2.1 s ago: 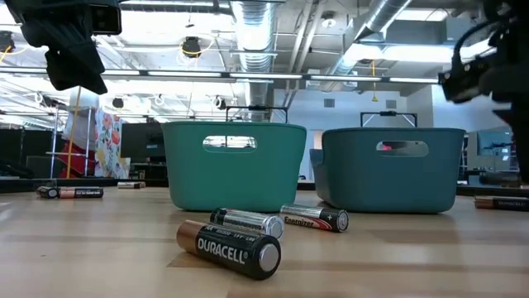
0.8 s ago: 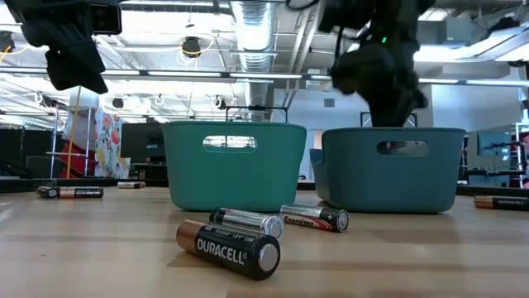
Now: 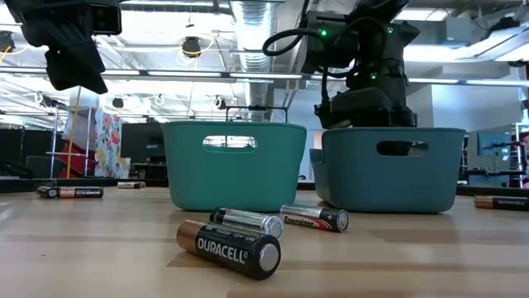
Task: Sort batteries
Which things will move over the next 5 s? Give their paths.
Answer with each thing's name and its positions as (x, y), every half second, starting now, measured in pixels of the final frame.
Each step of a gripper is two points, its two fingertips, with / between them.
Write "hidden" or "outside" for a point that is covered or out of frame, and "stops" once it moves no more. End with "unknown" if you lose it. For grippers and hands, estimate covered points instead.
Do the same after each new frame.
robot's left gripper: (105, 91)/(102, 73) (105, 91)/(102, 73) (104, 91)/(101, 74) (104, 91)/(102, 74) (116, 92)/(115, 77) (140, 99)/(148, 88) (159, 92)/(167, 86) (164, 139)/(169, 139) (145, 168)/(147, 171) (133, 174)/(132, 175) (123, 186)/(122, 187)
robot's right gripper: (380, 192)/(385, 193) (371, 184)/(377, 185) (379, 102)/(386, 107) (440, 37)/(446, 45) (504, 77)/(506, 89) (479, 94)/(481, 106) (463, 95)/(466, 105) (446, 99)/(452, 109) (437, 103)/(444, 112) (433, 105)/(440, 114) (433, 105)/(439, 113)

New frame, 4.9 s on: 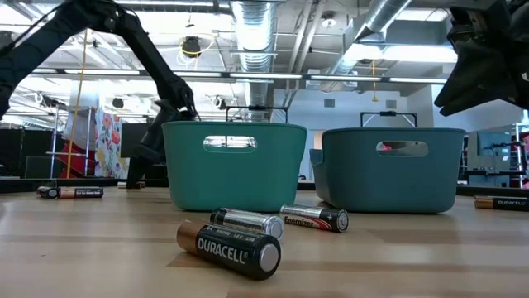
silver and black battery: (129, 185) (132, 181) (149, 155) (176, 107) (205, 88) (222, 79) hidden hidden hidden hidden hidden
robot's left gripper: (124, 185)/(123, 186) (121, 185)/(121, 186) (146, 155)/(147, 155) (178, 105)/(179, 104) (217, 75)/(218, 72) (237, 112)/(238, 110) (234, 180)/(237, 179) (238, 183)/(242, 182) (238, 183)/(244, 182) (237, 183)/(243, 182) (251, 159)/(254, 157)
robot's right gripper: (433, 105)/(439, 114) (433, 105)/(439, 113) (433, 105)/(439, 113) (433, 105)/(440, 114) (446, 111)/(453, 120) (451, 113)/(457, 122) stops

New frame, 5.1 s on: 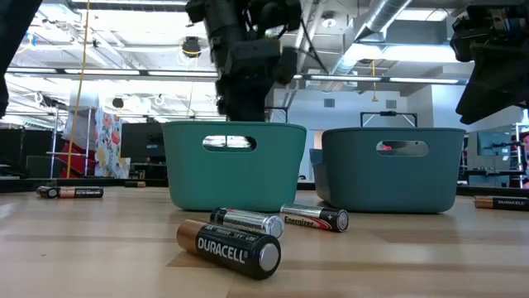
robot's left gripper: (257, 149)/(260, 146) (272, 99)/(274, 94) (248, 82)/(250, 78) (216, 111)/(218, 108) (175, 136)/(177, 136) (177, 136)/(179, 136) (189, 135)/(191, 134) (219, 125)/(223, 124) (253, 127)/(257, 126) (269, 158)/(271, 158) (272, 165)/(276, 165)

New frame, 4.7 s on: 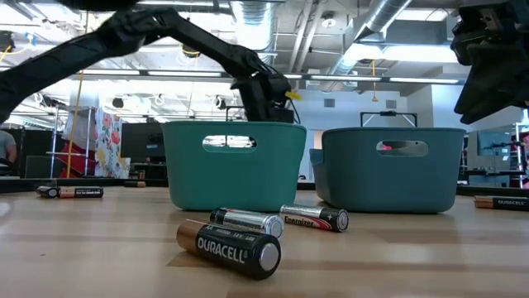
robot's left gripper: (272, 164)/(274, 164) (270, 166)/(276, 165) (261, 182)/(267, 184) (261, 183)/(267, 185) (260, 188)/(269, 187) (257, 188)/(264, 188) (255, 189)/(259, 188) (258, 188)/(259, 188) (257, 188)/(259, 188) (261, 188)/(262, 188) (269, 173)/(271, 173)
robot's right gripper: (453, 113)/(460, 123) (451, 110)/(459, 121) (449, 109)/(457, 120) (446, 110)/(454, 120) (445, 108)/(453, 119) (444, 106)/(452, 117) stops

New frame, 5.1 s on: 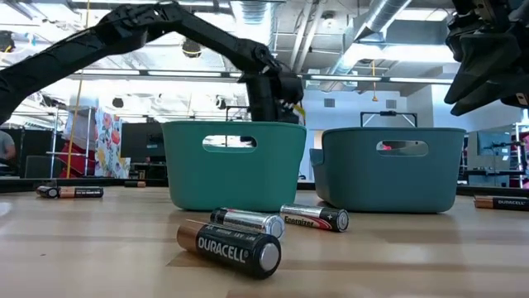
black and copper battery: hidden (292, 124) (326, 108) (353, 95) hidden hidden hidden hidden hidden hidden hidden
robot's left gripper: (271, 168)/(272, 168) (288, 125)/(290, 125) (312, 92)/(314, 91) (342, 124)/(345, 123) (343, 161)/(348, 160) (341, 161)/(355, 157) (343, 106)/(356, 96) (298, 63)/(307, 52) (203, 64)/(206, 43) (166, 69)/(165, 50) (163, 59)/(159, 42)
robot's right gripper: (443, 103)/(451, 115) (443, 104)/(451, 115) (443, 104)/(451, 115) (443, 103)/(450, 115) (443, 104)/(451, 115) (443, 104)/(451, 115) (443, 103)/(450, 115) (431, 107)/(437, 117) (399, 77)/(401, 86) (445, 85)/(448, 90) (491, 116)/(495, 119)

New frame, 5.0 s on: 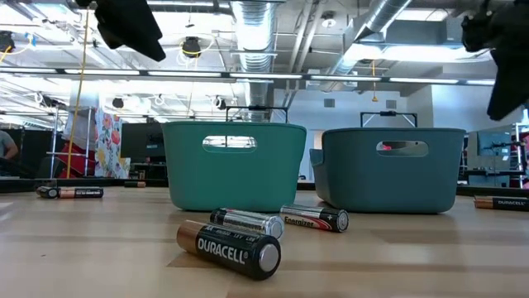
black and copper battery: (501, 201) (501, 201) (501, 201) (501, 201) (501, 201) (501, 201) (502, 201) (503, 201) (511, 197) (481, 147) (422, 67)
robot's left gripper: (163, 59)/(159, 42) (167, 47)/(161, 32) (168, 45)/(163, 29) (168, 45)/(163, 29) (167, 45)/(161, 28) (165, 45)/(159, 29) (165, 45)/(159, 29) (165, 45)/(159, 29) (165, 44)/(157, 28) (151, 53)/(136, 30) (116, 71)/(97, 51)
robot's right gripper: (491, 116)/(495, 119) (497, 142)/(505, 146) (491, 173)/(490, 172) (495, 191)/(494, 186) (494, 190)/(495, 186) (492, 191)/(495, 194) (497, 200)/(497, 201) (511, 212)/(509, 211) (513, 210)/(513, 210) (510, 136)/(510, 137) (418, 67)/(418, 67)

